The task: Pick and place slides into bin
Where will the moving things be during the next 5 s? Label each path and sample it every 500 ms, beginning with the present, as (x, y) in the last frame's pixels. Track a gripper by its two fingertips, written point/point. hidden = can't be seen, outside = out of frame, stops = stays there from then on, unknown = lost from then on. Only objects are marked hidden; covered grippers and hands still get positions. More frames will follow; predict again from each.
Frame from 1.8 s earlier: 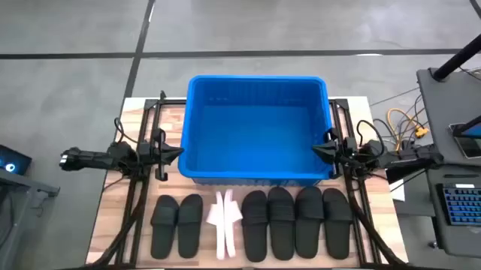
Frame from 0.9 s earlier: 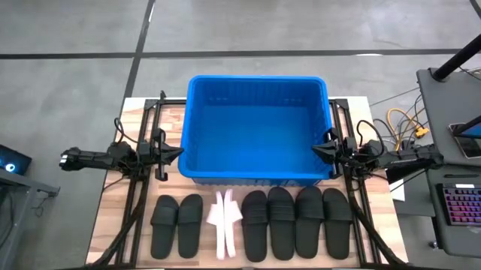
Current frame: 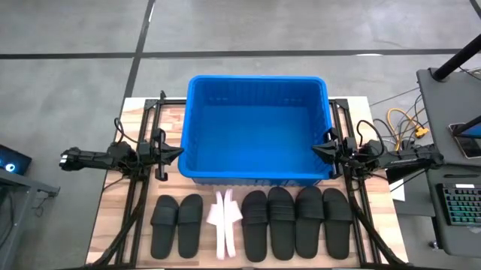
left gripper: (183, 149)/(183, 151) (183, 149)/(183, 151) (183, 149)/(183, 151) (182, 146)/(182, 147) (165, 127)/(168, 134) (159, 119)/(163, 132) (184, 148)/(178, 161) (177, 192)/(163, 199) (177, 236)/(161, 246) (176, 225)/(156, 231) (169, 221)/(150, 227)
right gripper: (312, 148)/(312, 146) (316, 143)/(316, 142) (319, 139)/(320, 138) (326, 134)/(327, 133) (330, 123)/(331, 121) (327, 118)/(328, 114) (312, 129)/(313, 123) (312, 131)/(312, 126) (311, 134)/(313, 130) stops

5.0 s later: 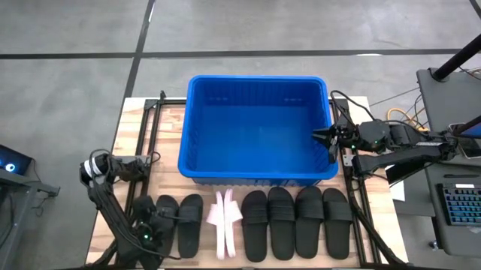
black slide: (164, 227) (164, 227) (164, 227) (164, 227) (164, 227) (162, 224) (158, 219) (158, 221) (158, 221) (158, 220) (154, 229)
left gripper: (169, 221)/(150, 227) (169, 222)/(151, 229) (170, 222)/(152, 230) (170, 223)/(153, 231) (172, 220)/(154, 226) (169, 218)/(156, 222) (161, 216)/(156, 219) (160, 216)/(155, 219) (160, 216)/(155, 219) (160, 215)/(155, 218) (158, 224)/(154, 228)

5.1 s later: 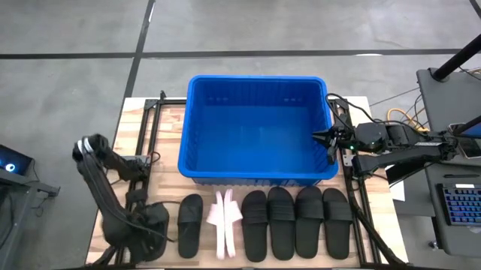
black slide: (153, 231) (192, 208) (233, 161) (242, 128) (234, 121) (216, 121) (213, 125) (215, 126) (216, 127) stops
left gripper: (158, 227)/(153, 230) (192, 202)/(189, 207) (234, 152)/(233, 156) (242, 121)/(241, 125) (234, 116)/(233, 121) (217, 116)/(216, 120) (216, 117)/(215, 122) (213, 116)/(211, 126) (210, 114)/(206, 130) (206, 119)/(200, 140) (199, 169)/(186, 188)
right gripper: (312, 137)/(313, 133) (311, 136)/(312, 133) (310, 133)/(310, 130) (309, 131)/(310, 129) (309, 131)/(310, 129) (305, 134)/(306, 132) (302, 135)/(302, 133) stops

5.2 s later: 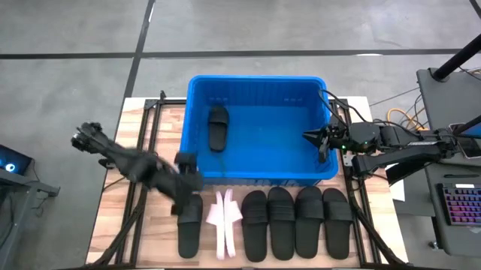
black slide: (189, 225) (189, 225) (187, 227) (183, 232) (169, 242) (221, 164) (217, 140) (214, 121) (213, 123) stops
left gripper: (196, 194)/(180, 211) (198, 214)/(182, 226) (194, 216)/(182, 222) (188, 221)/(183, 224) (177, 232)/(173, 235) (219, 154)/(216, 159) (217, 133)/(216, 137) (215, 116)/(215, 120) (215, 115)/(214, 122) (217, 110)/(215, 125) (222, 104)/(221, 125)

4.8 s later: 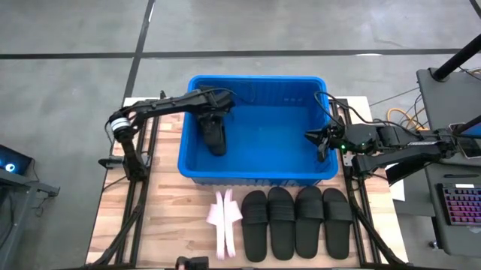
left gripper: (219, 106)/(216, 127) (226, 100)/(228, 122) (226, 99)/(228, 121) (223, 100)/(222, 121) (223, 102)/(222, 121) (222, 115)/(218, 134) (219, 151)/(210, 165) (211, 190)/(195, 205) (211, 211)/(203, 226) (214, 212)/(208, 229) (215, 213)/(210, 228)
right gripper: (304, 135)/(304, 133) (304, 134)/(304, 133) (299, 141)/(300, 138) (298, 163)/(297, 157) (314, 204)/(300, 195) (318, 233)/(299, 221) (317, 243)/(298, 228) (311, 236)/(293, 223) (308, 231)/(291, 218) stops

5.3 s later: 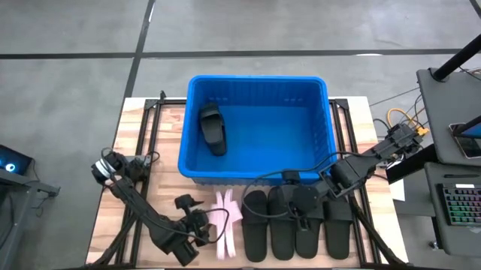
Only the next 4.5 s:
pink slide: (217, 223) (215, 221) (207, 221) (201, 209) (229, 133) (234, 125) (236, 120) (236, 121) (237, 123) (238, 126)
left gripper: (215, 213)/(210, 227) (213, 214)/(211, 219) (205, 212)/(203, 217) (196, 197)/(193, 202) (220, 128)/(219, 133) (230, 121)/(228, 126) (236, 116)/(234, 121) (237, 116)/(235, 121) (239, 115)/(236, 123) (243, 111)/(240, 128)
right gripper: (305, 228)/(289, 215) (303, 227)/(286, 214) (303, 227)/(286, 214) (303, 227)/(286, 214) (298, 218)/(286, 203) (302, 167)/(299, 155) (304, 135)/(307, 126) stops

